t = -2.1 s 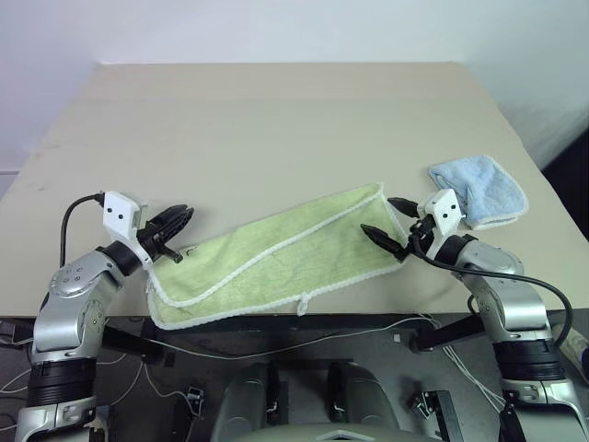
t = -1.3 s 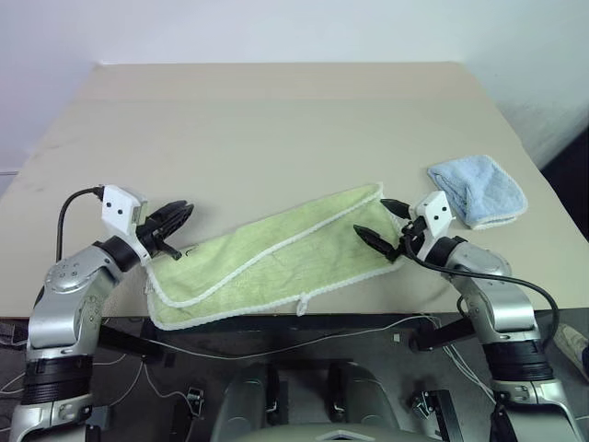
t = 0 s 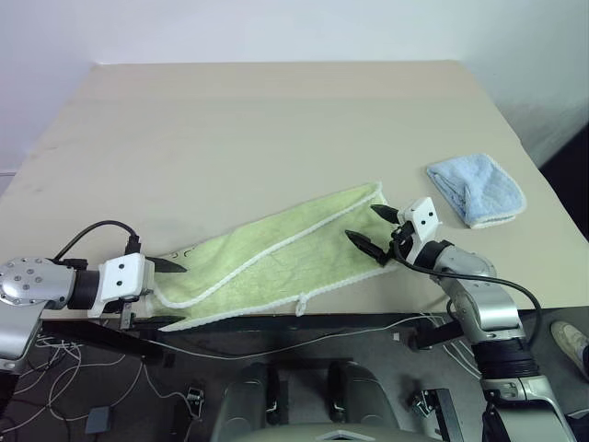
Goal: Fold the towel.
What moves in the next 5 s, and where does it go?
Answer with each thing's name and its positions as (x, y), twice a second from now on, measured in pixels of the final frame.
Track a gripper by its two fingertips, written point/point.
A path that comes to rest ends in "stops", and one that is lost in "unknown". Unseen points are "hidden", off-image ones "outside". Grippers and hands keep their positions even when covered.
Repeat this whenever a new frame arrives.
left gripper: (187, 270)/(186, 318) (186, 251)/(184, 297) (183, 257)/(181, 303) (181, 254)/(179, 301) (187, 252)/(183, 299) (186, 260)/(185, 295) (186, 267)/(186, 291) (181, 274)/(184, 283) (182, 274)/(185, 282) stops
right gripper: (344, 230)/(370, 205) (344, 229)/(371, 204) (345, 229)/(371, 204) (345, 227)/(370, 203) (344, 226)/(370, 202) (344, 225)/(370, 201) (344, 225)/(369, 200) (343, 224)/(369, 200) (351, 215)/(371, 186) (359, 205)/(374, 171) (365, 198)/(374, 170)

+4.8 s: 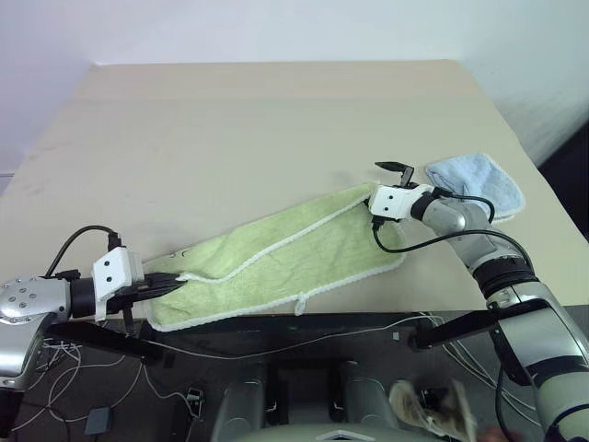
green towel with white trim: (275, 260) (275, 260) (288, 222) (295, 179) (293, 209) (292, 211) stops
left gripper: (182, 274)/(188, 281) (186, 276)/(192, 281) (189, 203)/(193, 206) (178, 153)/(182, 156) (168, 219)/(173, 223) (174, 217)/(178, 221) (179, 215)/(184, 219) (170, 207)/(190, 222) (150, 202)/(181, 223) (156, 198)/(187, 224) (218, 226)/(236, 262)
right gripper: (363, 200)/(375, 163) (369, 195)/(372, 180) (394, 145)/(395, 139) (423, 121)/(425, 115) (439, 200)/(439, 192) (418, 189)/(419, 181) (398, 178)/(399, 170) (382, 177)/(391, 154) (390, 170)/(410, 140) (389, 194)/(389, 191) (393, 202)/(391, 194)

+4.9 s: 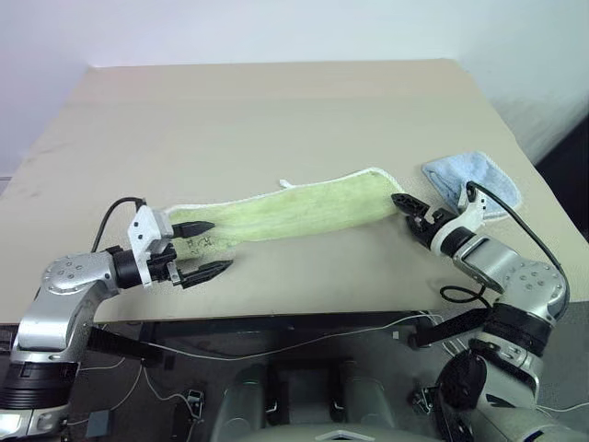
green towel with white trim: (292, 215) (292, 215) (295, 214) (307, 212) (299, 212) (291, 213) stops
left gripper: (215, 225)/(234, 261) (227, 233)/(244, 270) (235, 238)/(251, 274) (234, 238)/(251, 274) (235, 240)/(253, 276) (239, 242)/(256, 277) (238, 241)/(260, 265) (234, 237)/(263, 243) (236, 240)/(249, 237) (229, 242)/(231, 236) (218, 241)/(220, 234)
right gripper: (393, 202)/(391, 194) (394, 202)/(391, 194) (403, 197)/(402, 192) (401, 179)/(400, 175) (358, 199)/(359, 196) (323, 225)/(330, 216) (325, 216)/(333, 207) (337, 193)/(341, 189) (330, 192)/(332, 188) (332, 183)/(334, 178) (336, 183)/(338, 178)

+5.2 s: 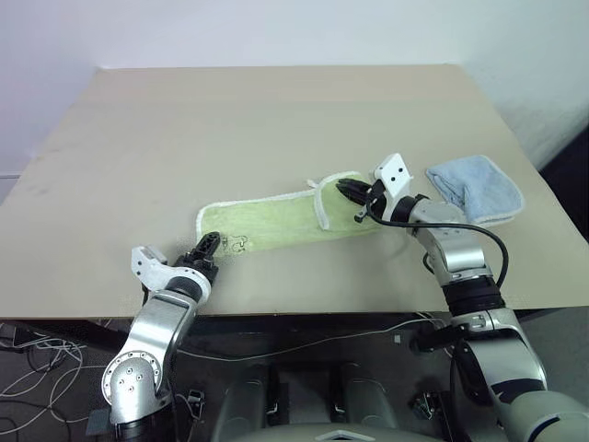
green towel with white trim: (291, 215) (285, 215) (260, 204) (286, 199) (296, 209) (299, 211) (301, 212) (301, 213) (301, 213) (304, 213) (318, 214)
left gripper: (215, 239)/(217, 232) (195, 241)/(197, 238) (164, 177)/(166, 174) (294, 173)/(297, 173) (318, 194)/(322, 195) (298, 191)/(303, 194) (286, 203)/(291, 205) (284, 215)/(289, 218) (241, 190)/(244, 185) (276, 214)/(280, 207) (294, 225)/(300, 214)
right gripper: (336, 185)/(339, 180) (337, 187)/(340, 182) (345, 178)/(348, 173) (357, 177)/(360, 172) (355, 177)/(358, 174) (341, 177)/(344, 173) (316, 192)/(318, 188) (313, 216)/(316, 214) (332, 194)/(335, 191) (337, 191)/(339, 187) (347, 191)/(350, 189)

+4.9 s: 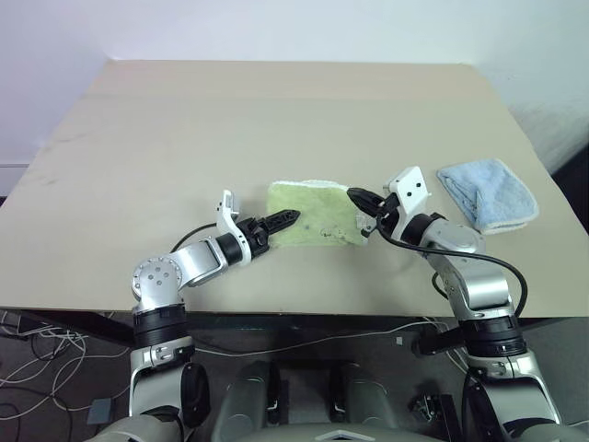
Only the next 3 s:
green towel with white trim: (317, 214) (320, 214) (288, 196) (147, 141) (93, 194) stops
left gripper: (294, 225)/(300, 212) (296, 227)/(301, 221) (267, 205)/(270, 202) (135, 144)/(137, 140) (86, 220)/(87, 212) (91, 215)/(93, 199) (150, 192)/(156, 179)
right gripper: (347, 192)/(350, 189) (347, 190)/(350, 188) (350, 187)/(353, 184) (358, 177)/(360, 174) (354, 183)/(356, 179) (343, 187)/(346, 184) (341, 186)/(344, 182)

